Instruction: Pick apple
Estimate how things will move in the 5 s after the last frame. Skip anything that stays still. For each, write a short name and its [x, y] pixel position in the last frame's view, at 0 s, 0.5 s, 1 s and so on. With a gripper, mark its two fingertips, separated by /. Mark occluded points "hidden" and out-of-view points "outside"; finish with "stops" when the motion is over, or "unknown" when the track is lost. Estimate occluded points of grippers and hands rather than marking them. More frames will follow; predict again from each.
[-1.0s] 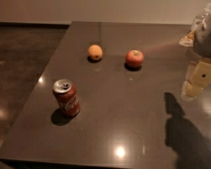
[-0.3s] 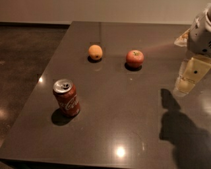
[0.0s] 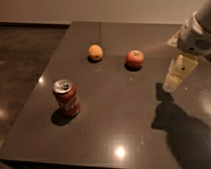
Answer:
red apple: [135, 59] [135, 59] [135, 59] [135, 59] [135, 59] [135, 59] [135, 59] [134, 57] [133, 52] [131, 47] [129, 42]
robot gripper: [167, 89]/[168, 43] [154, 82]/[160, 43] [145, 77]/[153, 45] [137, 74]/[146, 49] [130, 71]/[140, 52] [128, 71]/[137, 54] [130, 69]/[135, 57] [131, 65]/[134, 55] [130, 60]/[133, 50] [129, 55]/[131, 44] [127, 50]/[130, 39]

